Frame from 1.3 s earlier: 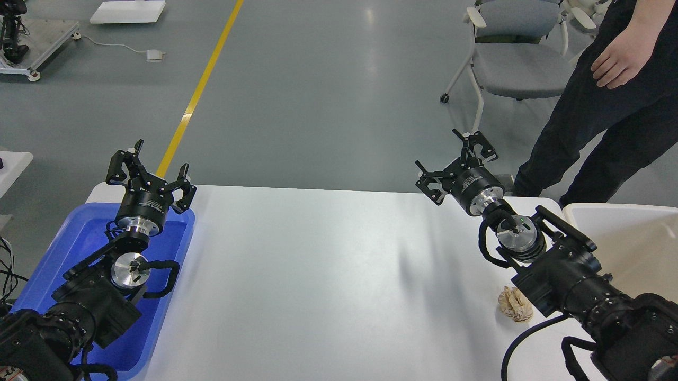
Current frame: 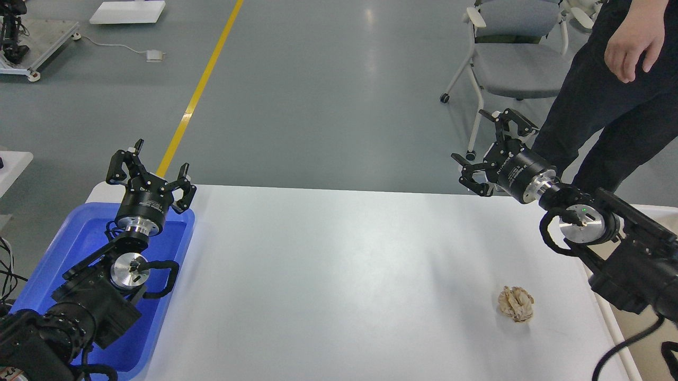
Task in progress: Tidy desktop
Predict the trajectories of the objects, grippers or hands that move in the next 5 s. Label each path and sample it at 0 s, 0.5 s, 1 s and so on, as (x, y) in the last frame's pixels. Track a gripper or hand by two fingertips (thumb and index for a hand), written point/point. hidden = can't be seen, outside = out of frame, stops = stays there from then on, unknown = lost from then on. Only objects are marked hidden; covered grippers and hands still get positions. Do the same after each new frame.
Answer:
crumpled brown paper ball: (516, 304) (516, 304) (516, 304) (516, 304) (516, 304) (516, 304) (517, 305) (517, 309) (526, 298) (557, 250) (616, 197)
human hand: (646, 71)/(630, 81) (644, 68)/(633, 80) (656, 76)/(645, 86) (642, 86)/(637, 94) (619, 97)/(624, 103) outside outside outside outside outside outside
robot's right gripper: (483, 110)/(458, 149) (446, 153)/(454, 188) (466, 228)/(498, 234) (487, 258)/(521, 253) (488, 281)/(523, 275) (486, 291)/(520, 286) (489, 292)/(514, 288) (500, 295)/(500, 295) (508, 278)/(508, 278) (543, 224)/(543, 224) (598, 152)/(598, 152)

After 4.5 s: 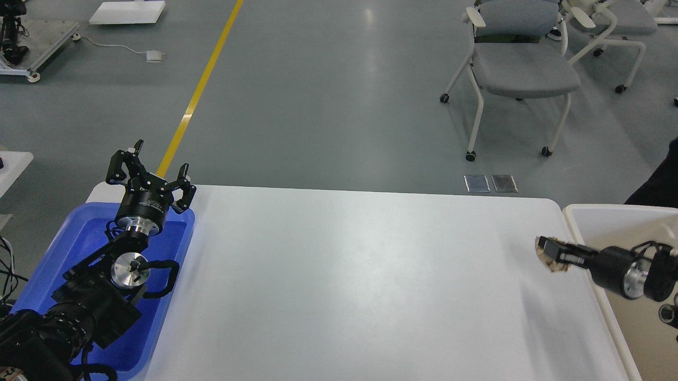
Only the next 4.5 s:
crumpled brown paper ball: (552, 255) (610, 202) (660, 172) (673, 218) (659, 270) (644, 283) (635, 283) hidden hidden hidden
robot's right gripper: (538, 232)/(538, 232) (592, 156)/(592, 156) (666, 139)/(666, 139) outside outside outside/(672, 304) outside/(674, 300) outside/(665, 246) (618, 129)/(571, 153) (517, 122)/(475, 141)

